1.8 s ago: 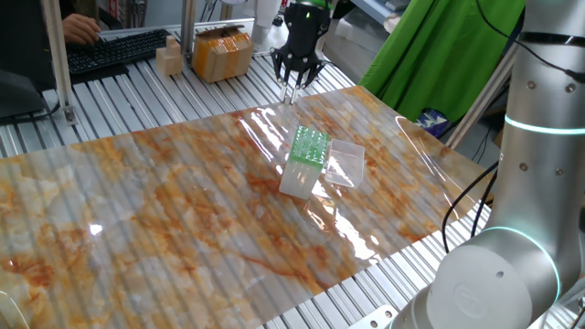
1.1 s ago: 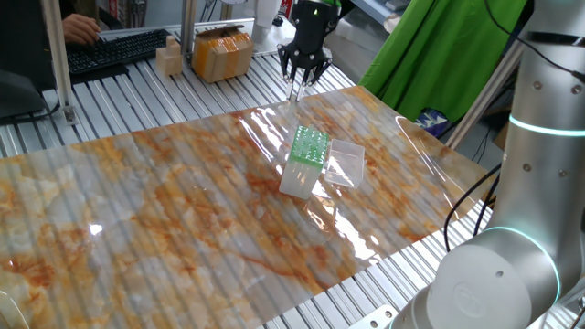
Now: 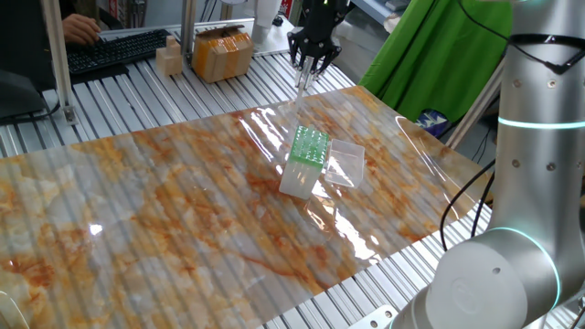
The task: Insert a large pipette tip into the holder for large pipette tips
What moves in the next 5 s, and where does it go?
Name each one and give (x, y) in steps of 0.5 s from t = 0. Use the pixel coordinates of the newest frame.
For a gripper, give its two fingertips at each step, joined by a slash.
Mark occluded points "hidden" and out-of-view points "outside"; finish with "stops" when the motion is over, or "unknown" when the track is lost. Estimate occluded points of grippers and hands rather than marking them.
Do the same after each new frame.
clear large pipette tip: (299, 101) (299, 101) (299, 101) (299, 100) (300, 101) (302, 102) (305, 102) (308, 104) (309, 105) stops
gripper: (299, 88)/(303, 89) (299, 88)/(304, 90) (299, 87)/(304, 89) (299, 88)/(303, 89) (299, 88)/(303, 89) (303, 89)/(307, 90) (305, 91)/(310, 92) (307, 95)/(312, 96) (309, 96)/(314, 98) (310, 99)/(315, 100) (310, 101)/(315, 102)

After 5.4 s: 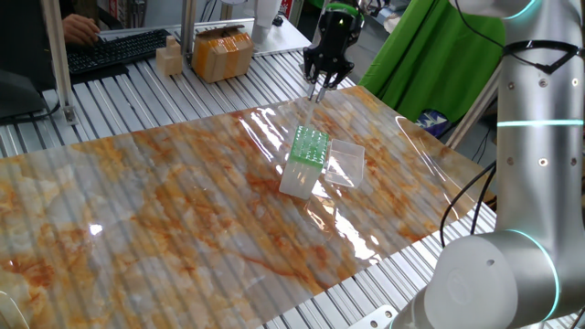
clear large pipette tip: (311, 110) (311, 110) (311, 111) (310, 111) (308, 112) (308, 112) (307, 112) (307, 112) (307, 113) (304, 126) (299, 146)

